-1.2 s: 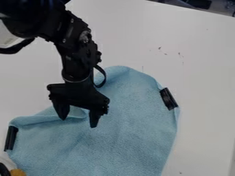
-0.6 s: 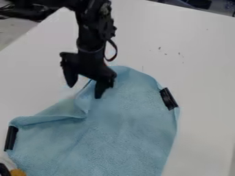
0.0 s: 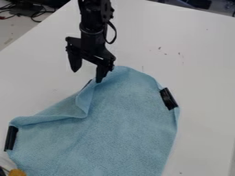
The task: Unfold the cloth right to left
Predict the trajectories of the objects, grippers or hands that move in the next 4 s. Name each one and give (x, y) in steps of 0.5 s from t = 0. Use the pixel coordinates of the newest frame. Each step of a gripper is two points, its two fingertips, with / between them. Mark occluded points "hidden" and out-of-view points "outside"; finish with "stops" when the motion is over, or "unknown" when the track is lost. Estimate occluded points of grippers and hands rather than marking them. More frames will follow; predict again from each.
light blue cloth: (100, 134) (100, 134) (100, 133) (99, 124) (98, 115) (97, 115) (91, 105) (87, 100) (87, 100)
black robot gripper: (75, 72)/(98, 82) (81, 84)/(97, 91) (83, 79)/(91, 83) (84, 66)/(88, 68) (83, 55)/(88, 60) (77, 56)/(88, 66) (68, 44)/(80, 57) (63, 36)/(75, 48) (73, 30)/(89, 38)

